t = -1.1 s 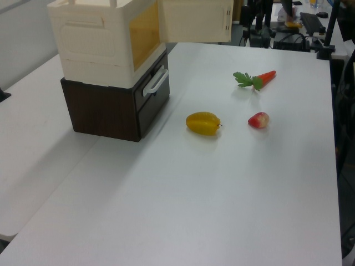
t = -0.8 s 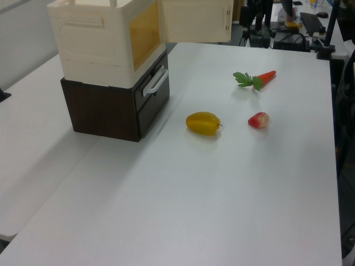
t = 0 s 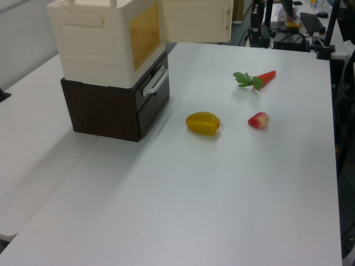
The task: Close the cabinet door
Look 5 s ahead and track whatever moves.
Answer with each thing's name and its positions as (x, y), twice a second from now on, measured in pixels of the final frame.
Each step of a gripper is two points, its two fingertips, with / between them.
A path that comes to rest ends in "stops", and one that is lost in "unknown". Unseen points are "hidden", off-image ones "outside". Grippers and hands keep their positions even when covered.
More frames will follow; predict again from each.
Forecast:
cream cabinet door with orange handle: (197, 19) (197, 19) (197, 19) (197, 20) (194, 26) (181, 30) (156, 35) (146, 37) stops
gripper: (257, 36)/(256, 39) (253, 25)/(253, 25) (245, 15)/(245, 15) (223, 15)/(223, 15) (211, 26)/(211, 27) (192, 33)/(192, 33) (165, 43)/(165, 43) (151, 45)/(151, 45) (146, 41)/(145, 41) (143, 42)/(142, 42) (138, 44)/(137, 44)

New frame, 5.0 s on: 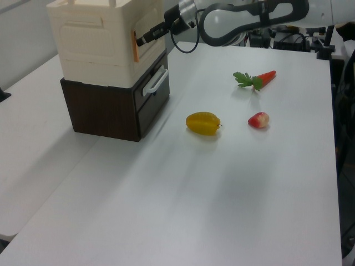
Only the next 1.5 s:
gripper: (138, 44)/(138, 44) (137, 41)/(137, 41) (159, 50)/(159, 51) (222, 41)/(220, 43)

